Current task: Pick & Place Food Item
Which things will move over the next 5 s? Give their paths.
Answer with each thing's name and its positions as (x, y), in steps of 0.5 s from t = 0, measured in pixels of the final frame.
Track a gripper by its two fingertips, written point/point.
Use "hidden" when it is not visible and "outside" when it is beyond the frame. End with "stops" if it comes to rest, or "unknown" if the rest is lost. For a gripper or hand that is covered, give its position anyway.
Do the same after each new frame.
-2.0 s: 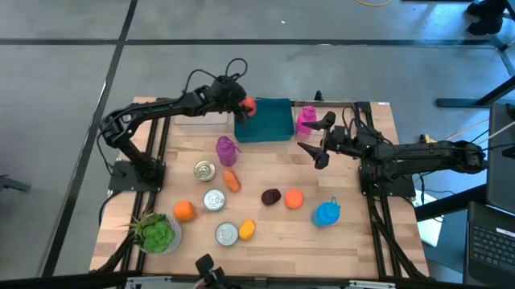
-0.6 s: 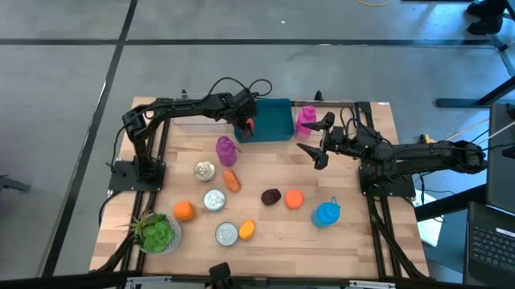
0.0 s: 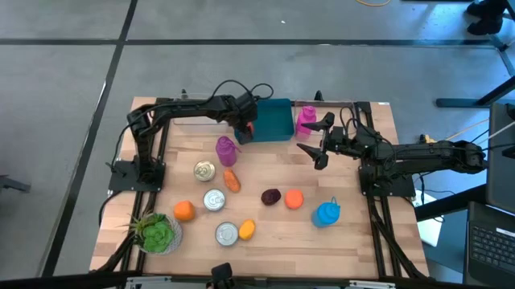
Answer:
robot's left gripper: (245, 124)/(248, 131) (245, 124)/(248, 132) (244, 123)/(248, 133) (247, 118)/(252, 130) (250, 104)/(256, 117) (251, 102)/(257, 115) (254, 102)/(260, 116) (232, 116)/(237, 131) (222, 137)/(224, 152) (216, 154)/(216, 169) (218, 150)/(220, 166)

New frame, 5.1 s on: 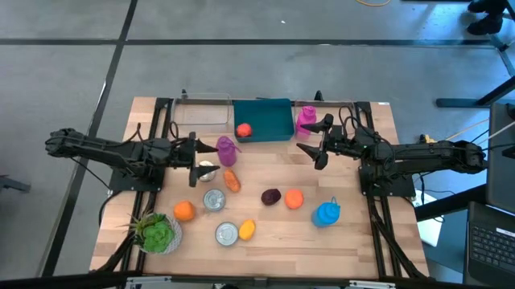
robot's left gripper: (219, 151)/(221, 167) (216, 139)/(222, 154) (219, 134)/(225, 148) (223, 132)/(228, 145) (223, 131)/(228, 144) (223, 134)/(227, 143) (224, 135)/(227, 142) (225, 136)/(226, 140) (225, 137)/(226, 139) (226, 136)/(227, 137) (228, 133)/(228, 135)

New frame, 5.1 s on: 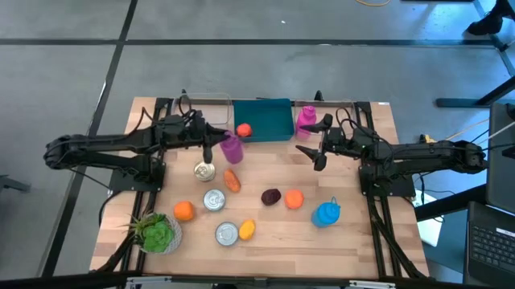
purple bottle: (232, 148) (241, 147) (244, 146) (247, 145) stops
robot's left gripper: (229, 132)/(229, 133) (241, 132)/(242, 133) (246, 131)/(247, 133) (246, 131)/(247, 133) (247, 130)/(247, 131) (247, 130)/(247, 131) (247, 130)/(248, 131) (247, 130)/(248, 131) (247, 130)/(248, 132) (247, 126)/(248, 133) (245, 120)/(248, 132)
robot's right gripper: (296, 146)/(299, 127) (287, 148)/(289, 129) (270, 150)/(271, 131) (256, 150)/(255, 132) (251, 148)/(251, 130) (246, 145)/(247, 127) (246, 143)/(247, 125) stops

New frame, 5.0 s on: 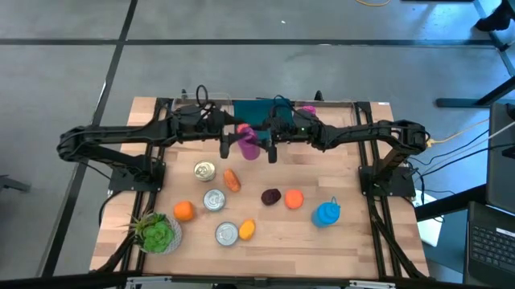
purple bottle: (249, 144) (258, 134) (273, 124) (306, 113) (328, 109) (333, 118) (332, 119) (333, 111) (327, 107) (323, 106) (320, 106)
robot's left gripper: (245, 120)/(248, 132) (236, 118)/(239, 129) (235, 122)/(238, 133) (232, 130)/(235, 140) (230, 134)/(233, 144) (231, 138)/(233, 148) (231, 138)/(233, 149) stops
robot's right gripper: (247, 139)/(247, 129) (249, 136)/(250, 125) (274, 118)/(276, 107) (306, 107)/(311, 95) (325, 105)/(332, 95) (331, 113)/(338, 105) (332, 111)/(340, 104) (332, 103)/(341, 97) (324, 98)/(332, 92) (318, 96)/(326, 91) (316, 98)/(323, 93)

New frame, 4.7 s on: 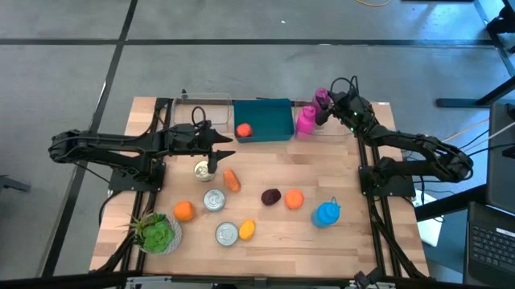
robot's right gripper: (317, 97)/(325, 91) (315, 98)/(323, 93) (314, 98)/(323, 93) (313, 100)/(324, 93) (313, 100)/(324, 93) (315, 98)/(326, 90) (317, 98)/(328, 90) (323, 96)/(335, 88) (320, 97)/(330, 84) (308, 123)/(312, 108) (298, 133)/(300, 117)

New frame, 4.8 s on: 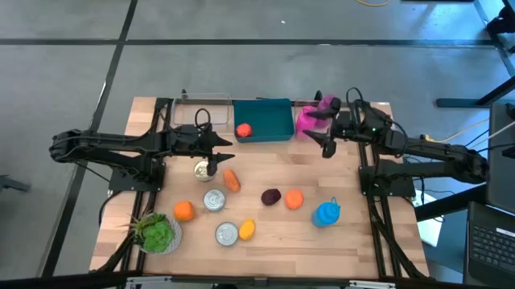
gold-lidded can: (204, 171) (204, 171) (204, 171) (204, 171) (204, 171) (205, 168) (206, 164) (206, 162) stops
robot's left gripper: (233, 144)/(234, 154) (234, 150)/(235, 160) (219, 161)/(220, 171) (208, 169)/(212, 179) (204, 174)/(206, 185) (205, 172)/(207, 182) (204, 166)/(206, 175) (204, 165)/(206, 174) (205, 169)/(205, 171) stops
robot's right gripper: (302, 131)/(305, 115) (289, 142)/(290, 126) (283, 153)/(284, 137) (277, 157)/(278, 141) (277, 157)/(278, 140) stops

